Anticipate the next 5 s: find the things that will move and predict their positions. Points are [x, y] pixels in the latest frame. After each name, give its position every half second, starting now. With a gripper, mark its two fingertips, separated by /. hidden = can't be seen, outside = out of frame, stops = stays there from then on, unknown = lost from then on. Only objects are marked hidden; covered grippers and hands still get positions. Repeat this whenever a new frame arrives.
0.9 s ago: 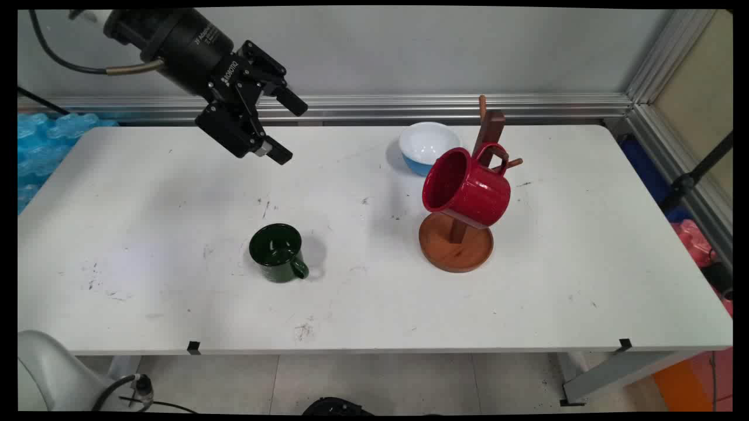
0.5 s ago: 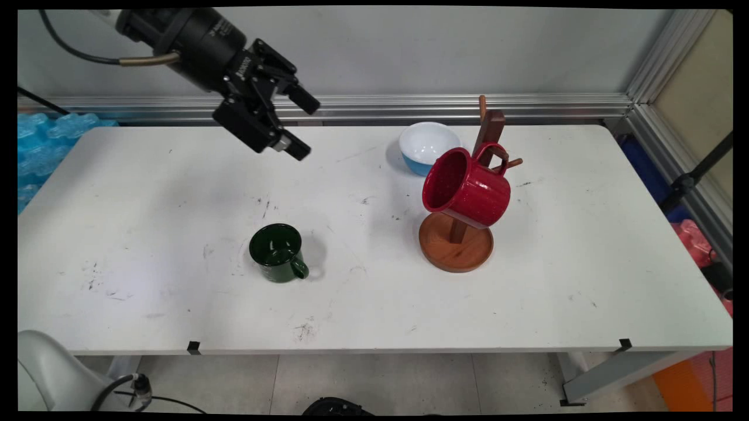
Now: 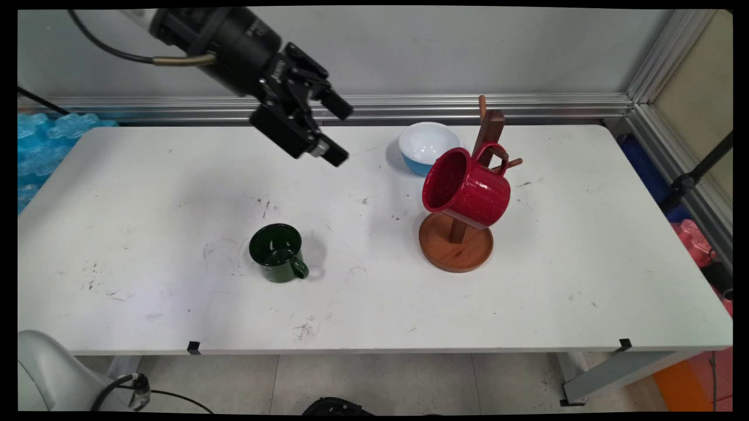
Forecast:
red mug: [468, 187] [468, 187] [468, 187] [468, 187] [468, 187] [468, 187] [468, 187] [468, 187] [475, 192] [478, 194] [487, 205]
black robot gripper: [343, 160]/[349, 113] [387, 174]/[384, 127] [423, 195]/[414, 146] [450, 215]/[439, 168] [469, 219]/[455, 177] [481, 217]/[466, 179] [484, 210]/[469, 179] [485, 204]/[473, 185] [477, 203]/[473, 196] [481, 206]/[476, 199] [488, 216]/[482, 208]

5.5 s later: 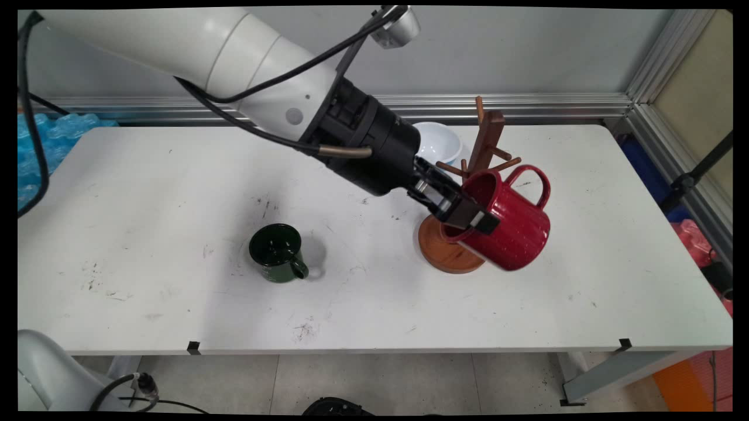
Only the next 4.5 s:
red mug: [497, 218] [443, 215] [389, 213] [354, 184] [334, 157] [326, 153] [322, 163] [318, 173] [318, 179] [318, 184]
black robot gripper: [495, 227]/[489, 218] [437, 218]/[433, 209] [379, 209]/[377, 201] [347, 182]/[345, 174] [327, 157]/[327, 150] [319, 155]/[319, 147] [313, 167]/[314, 159] [308, 179]/[309, 171] [304, 193]/[309, 176] [302, 207]/[311, 180]

